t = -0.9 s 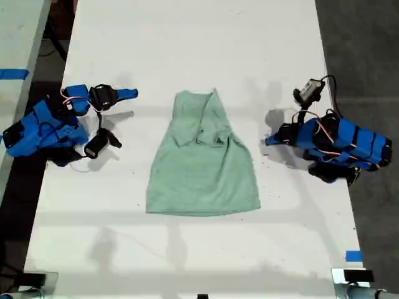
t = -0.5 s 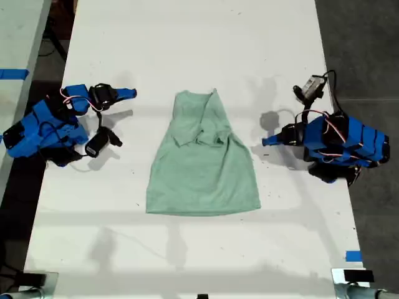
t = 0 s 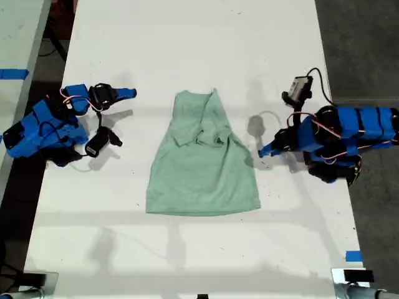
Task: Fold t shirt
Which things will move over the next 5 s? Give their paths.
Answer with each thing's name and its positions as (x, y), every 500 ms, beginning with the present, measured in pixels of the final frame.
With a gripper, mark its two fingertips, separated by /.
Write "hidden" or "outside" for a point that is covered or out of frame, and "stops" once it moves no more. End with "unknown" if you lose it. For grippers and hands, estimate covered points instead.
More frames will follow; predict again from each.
mint green t-shirt: (203, 162) (203, 162) (203, 162) (214, 166) (207, 164) stops
robot's right gripper: (270, 153)/(263, 152) (262, 172)/(252, 172) (254, 179)/(252, 179) (268, 172)/(267, 172) (225, 181)/(224, 181) (223, 180)/(212, 183) (262, 147)/(261, 147) (267, 151)/(266, 151) (268, 149)/(267, 149) stops

